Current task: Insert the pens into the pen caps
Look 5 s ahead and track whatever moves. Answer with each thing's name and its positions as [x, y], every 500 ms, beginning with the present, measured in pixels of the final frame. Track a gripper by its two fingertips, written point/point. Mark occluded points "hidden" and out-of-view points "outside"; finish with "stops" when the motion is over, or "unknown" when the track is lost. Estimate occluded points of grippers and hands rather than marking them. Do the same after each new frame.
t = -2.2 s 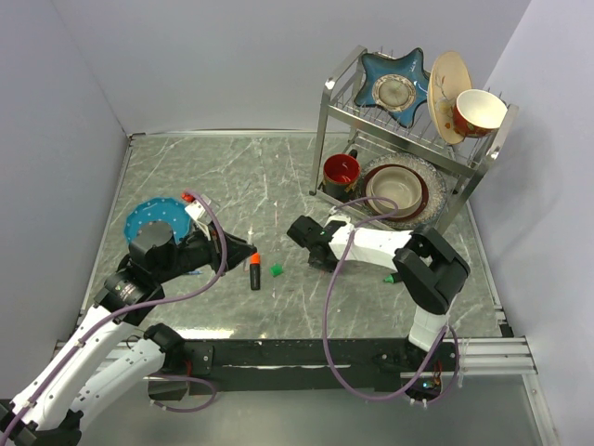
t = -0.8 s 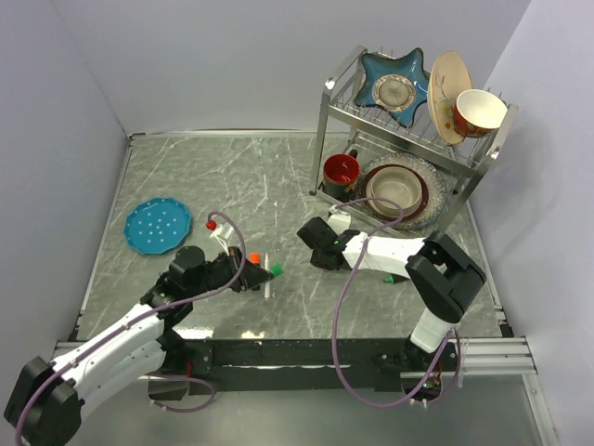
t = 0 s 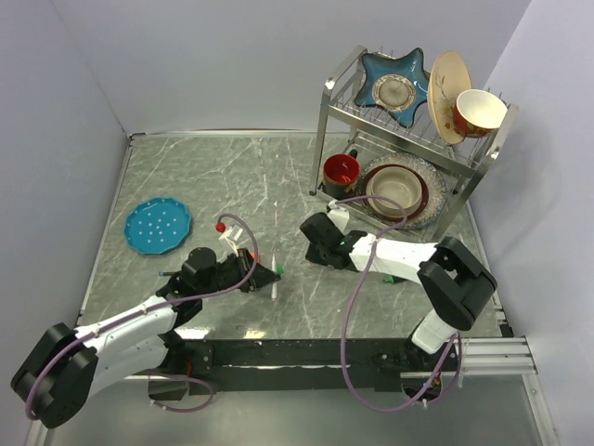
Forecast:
thin white pen: [274, 277] [278, 278] [282, 283] stops
pink pen cap: hidden [303, 249] [295, 246] [289, 248] [288, 252] [289, 253] [289, 252] [289, 251] [289, 252] [288, 255] [288, 259]
robot's left gripper: [278, 276]/[279, 276] [282, 277]/[284, 277] [287, 283]/[288, 283] stops
robot's right gripper: [311, 254]/[313, 254] [304, 244]/[307, 245] [295, 239]/[297, 240] [289, 242]/[291, 243] [289, 247]/[291, 247] [289, 248]/[291, 248] [290, 245]/[292, 246] [290, 244]/[292, 245] [290, 245]/[292, 246] [287, 250]/[289, 251] [288, 253]/[290, 254]

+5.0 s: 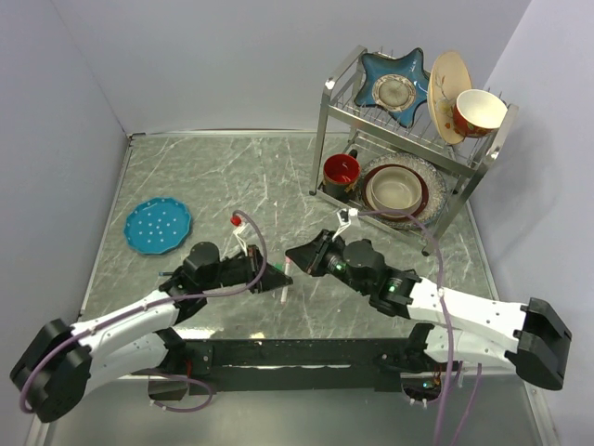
thin white pen: [285, 282] [283, 272] [277, 271] [275, 280] [274, 285] [276, 288] [278, 290] [278, 289] [274, 283] [271, 279] [265, 282]
pink pen cap: [288, 259] [285, 247] [279, 247] [278, 258] [276, 264] [280, 270] [284, 274] [283, 272] [279, 265] [276, 261] hidden
robot's left gripper: [290, 279]/[291, 279] [289, 271]/[289, 273] [283, 270]/[283, 272] [282, 281]/[282, 284] [281, 284]/[280, 287] [286, 289]/[285, 291] [286, 290]/[285, 292] [287, 288]/[285, 290] [279, 278]/[278, 280] [278, 275]/[277, 277] [273, 276]/[272, 278]
robot's right gripper: [287, 252]/[289, 253] [283, 248]/[285, 247] [274, 262]/[282, 253] [271, 254]/[281, 242] [268, 259]/[269, 257] [272, 265]/[273, 264] [277, 270]/[278, 268] [276, 267]/[277, 265] [271, 259]/[272, 257] [266, 255]/[268, 254] [257, 258]/[259, 257]

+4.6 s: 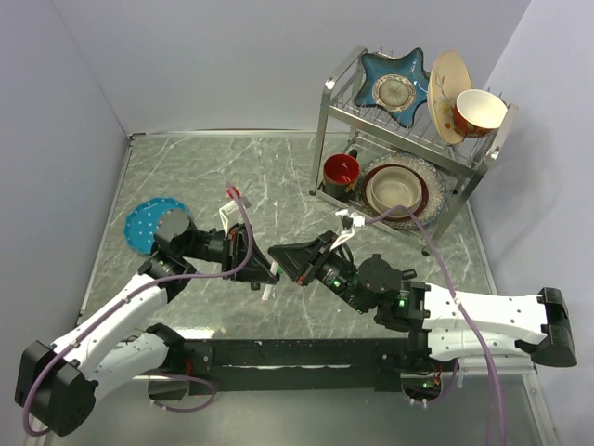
thin white pen: [270, 279] [265, 282] [263, 282] [268, 257] [248, 248] [238, 266] [239, 280] stops
pink pen cap: [276, 260] hidden hidden [258, 227] hidden hidden hidden [243, 263] stops
robot's left gripper: [278, 275]/[277, 277] [272, 277]/[271, 279] [267, 275]/[266, 277] [273, 249]/[273, 250] [249, 238]/[251, 237] [236, 268]/[239, 267] [238, 276]/[243, 276] [220, 243]/[248, 233] [208, 242]/[238, 236] [216, 241]/[244, 243] [216, 240]/[243, 243]
robot's right gripper: [266, 255]/[268, 254] [255, 260]/[257, 259] [248, 259]/[250, 258] [263, 252]/[274, 247] [308, 260]/[326, 254] [317, 267]/[336, 259] [317, 268]/[336, 260] [311, 266]/[333, 259] [303, 245]/[325, 230] [364, 279]/[371, 260] [386, 284]/[391, 270]

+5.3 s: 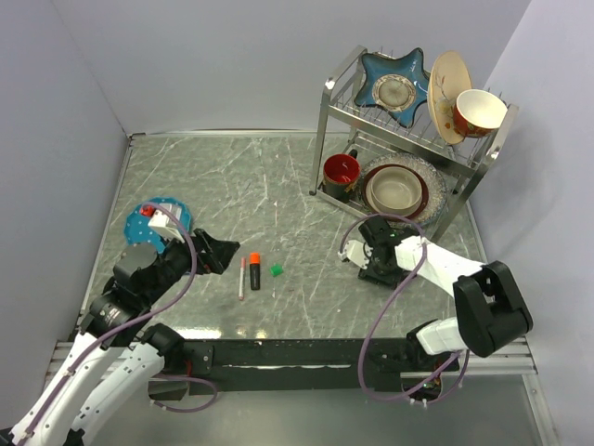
black highlighter with green tip: hidden hidden [433, 314] [433, 314] [433, 314] [433, 314] [433, 314] [433, 314] [433, 314] [421, 308] [413, 305]
robot's right gripper: [390, 287]/[395, 272] [388, 283]/[391, 272] [385, 270]/[385, 270] [380, 256]/[384, 249] [376, 232]/[378, 233] [401, 254]/[420, 270] [432, 268]/[447, 296] [432, 287]/[442, 315] [430, 285]/[441, 313] [420, 284]/[429, 308] [414, 283]/[423, 305]

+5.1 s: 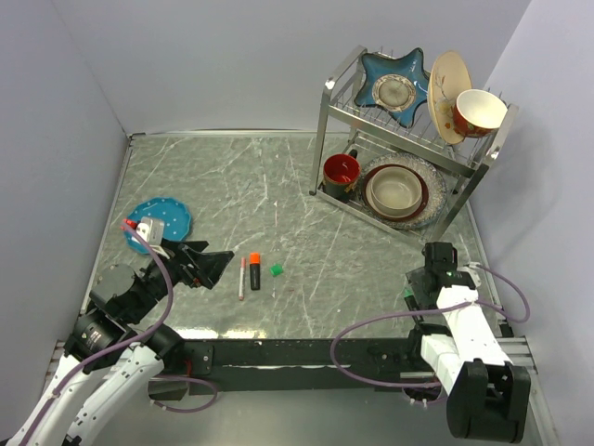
black highlighter with green tip: [412, 305] [406, 307] [403, 308] [403, 308] [403, 308] [401, 308] [318, 266] [318, 267] [318, 269] [317, 271] [293, 263]
robot's left gripper: [207, 242]/[232, 250] [207, 242]/[232, 250] [207, 242]/[232, 251] [211, 242]/[236, 250] [212, 242]/[238, 249] [210, 241]/[237, 247] [206, 239]/[233, 245] [199, 238]/[227, 240] [199, 240]/[228, 238] [224, 250]/[248, 244] [239, 248]/[257, 239]
robot's right gripper: [411, 283]/[420, 304] [392, 259]/[407, 275] [367, 256]/[386, 248] [386, 302]/[398, 288] [391, 307]/[401, 294] [394, 305]/[399, 298] [314, 267]/[319, 260] [310, 267]/[318, 258] [315, 273]/[323, 265] [315, 274]/[320, 269] [289, 267]/[295, 262]

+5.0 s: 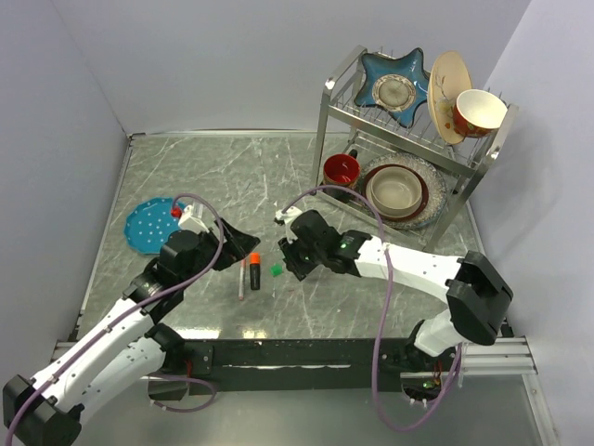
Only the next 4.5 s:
black highlighter with green tip: [292, 263] [276, 259] [273, 254] [270, 249] [272, 251] [275, 251] [277, 249] [278, 246] [276, 237] [265, 232]
robot's left gripper: [239, 248]/[257, 239] [248, 244]/[262, 236] [263, 240]/[266, 238] [269, 236]/[271, 236] [277, 240]/[277, 241] [279, 240]/[280, 241] [283, 244]/[283, 246] [282, 236]/[283, 246] [283, 239]/[284, 242] [276, 236]/[278, 238]
robot's right gripper: [289, 267]/[295, 262] [271, 261]/[277, 256] [261, 252]/[267, 247] [262, 272]/[275, 258] [271, 275]/[274, 265] [267, 275]/[268, 270] [272, 279]/[272, 275] [269, 269]/[269, 266] [264, 259]/[265, 256] [266, 257]/[271, 252]

